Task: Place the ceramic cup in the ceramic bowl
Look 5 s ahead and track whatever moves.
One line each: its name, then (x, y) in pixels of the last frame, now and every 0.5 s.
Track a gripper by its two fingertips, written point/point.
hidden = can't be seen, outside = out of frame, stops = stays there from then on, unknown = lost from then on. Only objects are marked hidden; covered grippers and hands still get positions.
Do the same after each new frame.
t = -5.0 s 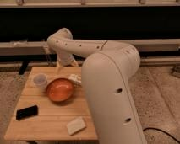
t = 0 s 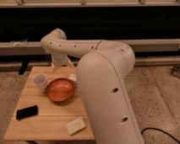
robot's right gripper: (54, 73)/(71, 67) (53, 73)/(71, 67) (52, 73)/(70, 67) (51, 73)/(69, 67) (49, 73)/(67, 67) (48, 73)/(66, 67) (48, 74)/(65, 68) (47, 74)/(65, 68) (46, 73)/(64, 68) (45, 74)/(63, 68) (45, 74)/(63, 68)

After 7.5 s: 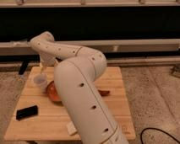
translucent white cup: (41, 82) (41, 82) (41, 82) (41, 82) (42, 81) (46, 81) (48, 78) (51, 77) (55, 80) (58, 83) (60, 85)
orange ceramic bowl: (60, 90) (60, 90) (60, 90) hidden hidden hidden (66, 91) stops
robot's right gripper: (41, 73)/(59, 67) (40, 76)/(57, 69) (39, 80)/(56, 72) (39, 82)/(55, 73) (45, 81)/(52, 77) (50, 77)/(51, 77) (54, 74)/(55, 73) (57, 73)/(61, 72) (57, 78)/(63, 75) (63, 80)/(65, 79) (58, 84)/(71, 79)

